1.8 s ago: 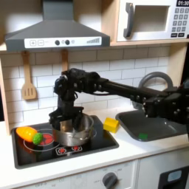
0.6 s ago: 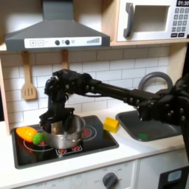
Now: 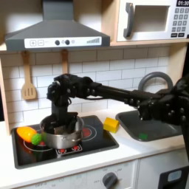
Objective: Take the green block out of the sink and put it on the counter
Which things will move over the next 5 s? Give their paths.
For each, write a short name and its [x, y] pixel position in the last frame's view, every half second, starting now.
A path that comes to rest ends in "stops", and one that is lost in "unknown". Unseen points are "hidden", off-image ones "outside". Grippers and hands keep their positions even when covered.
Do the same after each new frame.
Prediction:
steel pot: [62, 132] [66, 130] [74, 129] [83, 129] [86, 130] stops
gripper: [58, 131] [68, 129] [78, 128] [87, 127] [91, 127] [91, 122] [92, 106] [110, 95] [124, 97] [131, 100] [129, 99]

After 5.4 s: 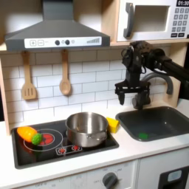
gripper: [129, 99] [129, 99] [129, 99] [128, 103] [133, 109] [140, 114] [141, 117] [141, 117] [141, 121] [140, 125] [139, 129]

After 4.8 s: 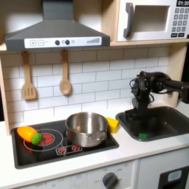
green block: [143, 140] [143, 140] [144, 141] [143, 141] [144, 141] [144, 141] [142, 134] [141, 125] [142, 117] [136, 119] [131, 121]
gripper: [138, 126] [139, 133] [141, 135] [139, 137] [138, 139] [138, 139] [136, 133] [135, 123] [137, 114] [131, 111] [124, 115]

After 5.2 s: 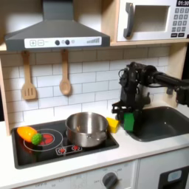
green block: [129, 122] [130, 128] [131, 133] [129, 136] [128, 139] [125, 138] [123, 134] [120, 131] [121, 131] [125, 135] [127, 136]
steel pot: [87, 130] [87, 130] [86, 129] [85, 127] [84, 126] [83, 125] [83, 125] [82, 126] stops
yellow block: [111, 125] [112, 125] [112, 125] [112, 125] [111, 125] [111, 124] [111, 123] [110, 121] stops
gripper: [124, 118] [126, 126] [125, 129] [120, 132] [121, 137] [122, 136] [118, 133] [114, 128] [114, 127] [121, 131] [124, 133]

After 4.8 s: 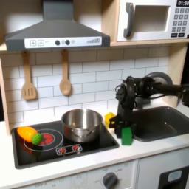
gripper: [124, 133] [123, 132] [123, 132] [123, 132] [123, 131] [128, 125] [129, 121] [138, 120] [148, 129] [153, 140] [158, 145]

